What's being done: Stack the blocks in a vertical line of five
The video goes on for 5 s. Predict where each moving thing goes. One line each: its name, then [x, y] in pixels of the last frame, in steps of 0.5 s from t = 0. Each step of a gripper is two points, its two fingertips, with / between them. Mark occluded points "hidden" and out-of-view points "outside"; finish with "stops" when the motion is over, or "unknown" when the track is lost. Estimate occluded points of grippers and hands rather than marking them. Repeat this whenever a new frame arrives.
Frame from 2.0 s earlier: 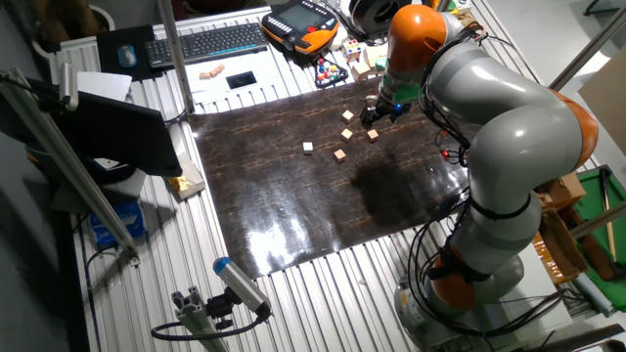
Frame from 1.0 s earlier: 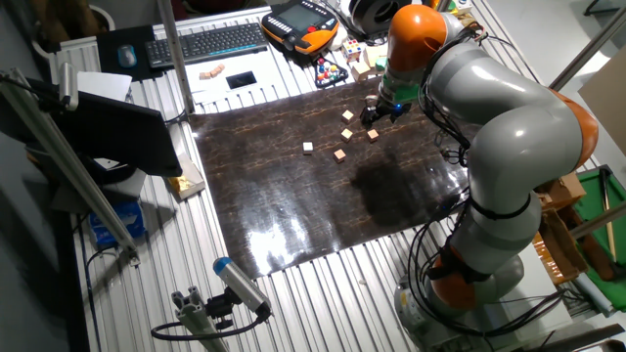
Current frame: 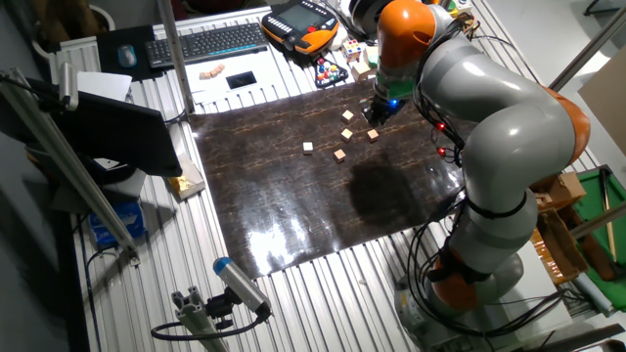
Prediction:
gripper: [372, 125]/[381, 121] [376, 123]/[376, 123] [366, 126]/[366, 126] [355, 133]/[355, 133] [349, 139]/[349, 139] [346, 141]/[346, 141] [343, 143]/[343, 143] [340, 150]/[340, 150] stops

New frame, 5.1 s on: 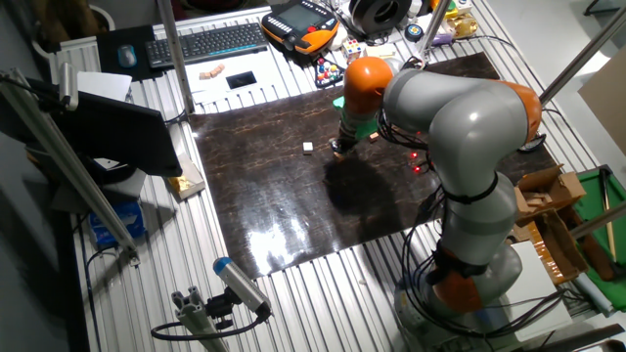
wooden block: [339, 155] [339, 155] [339, 155] [339, 155] [339, 155] [339, 155] [339, 155] [339, 155] [340, 151] [346, 140] [348, 135]
gripper: [342, 151]/[342, 151] [342, 151]/[342, 151] [337, 153]/[347, 148] [332, 156]/[350, 146] [331, 159]/[346, 150] [331, 160]/[345, 152] [331, 160]/[344, 152] [334, 158]/[341, 153] [337, 151]/[344, 147] [343, 141]/[349, 136] [344, 137]/[350, 132]

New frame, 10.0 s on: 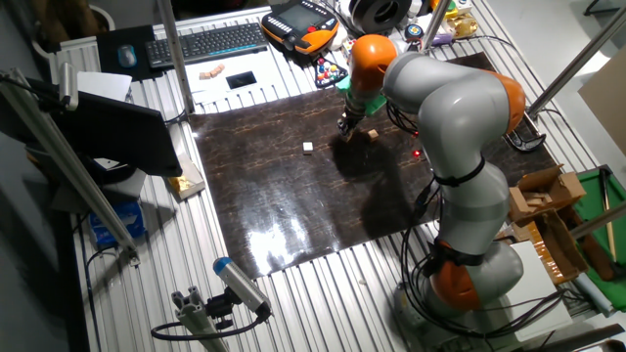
gripper: [343, 133]/[349, 128] [343, 133]/[349, 127] [343, 133]/[349, 128] [343, 133]/[349, 127] [342, 134]/[351, 126] [343, 131]/[354, 123] [355, 124]/[367, 116] [365, 125]/[375, 119] [367, 129]/[378, 123] [366, 133]/[376, 127] [365, 135]/[376, 129]

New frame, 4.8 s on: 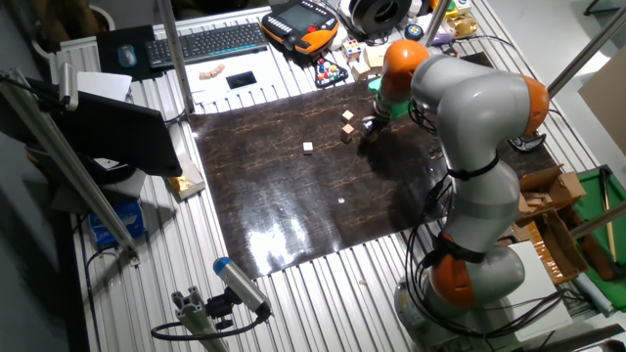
wooden block: [373, 135] [373, 135] [373, 135] [374, 127] [368, 119] [361, 116] [355, 118] [352, 120] stops
gripper: [365, 134]/[375, 129] [365, 137]/[375, 132] [366, 137]/[373, 133] [368, 130]/[376, 128] [364, 122]/[372, 121] [354, 122]/[363, 122] [348, 122]/[357, 124] [346, 122]/[354, 125] stops

